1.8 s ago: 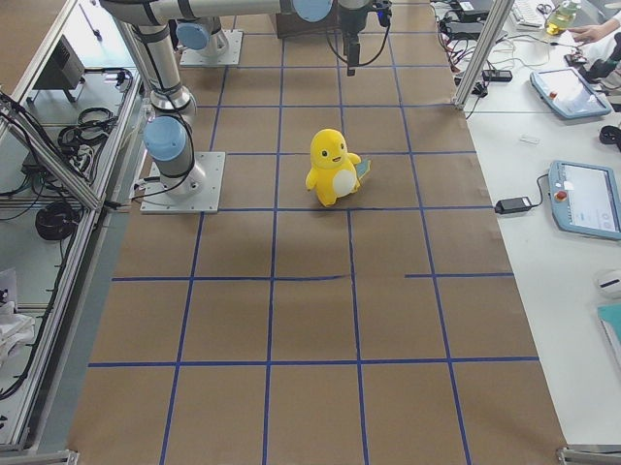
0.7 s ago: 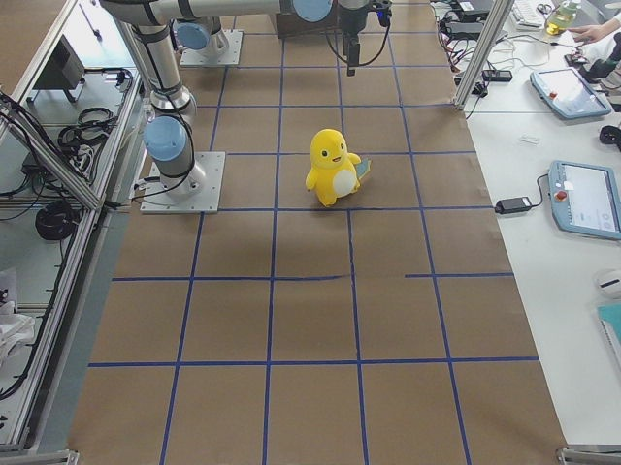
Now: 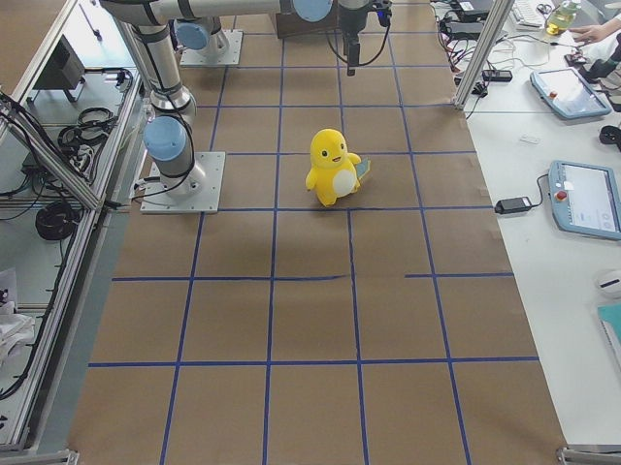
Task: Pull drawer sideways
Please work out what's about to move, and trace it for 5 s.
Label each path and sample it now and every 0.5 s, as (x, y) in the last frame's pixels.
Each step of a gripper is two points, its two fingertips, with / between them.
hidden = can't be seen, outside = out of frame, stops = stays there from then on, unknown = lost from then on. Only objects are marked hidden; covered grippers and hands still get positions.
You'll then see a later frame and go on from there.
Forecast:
robot's left gripper: outside outside/(320, 1) outside/(319, 8) outside/(320, 14) outside/(320, 16) outside/(321, 14) outside/(324, 12) outside/(324, 9) stops

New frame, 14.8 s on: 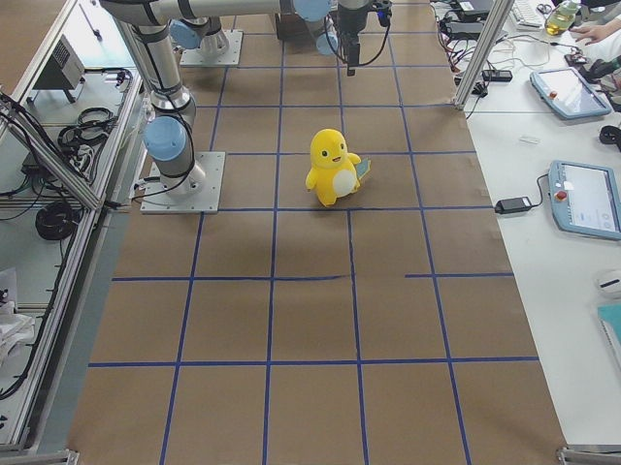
robot's left gripper: (322, 6)/(322, 11) (323, 7)/(322, 11) (323, 8)/(323, 12) (324, 9)/(323, 13) (324, 7)/(323, 14) outside/(321, 20) outside/(317, 16) outside/(316, 8) outside outside outside

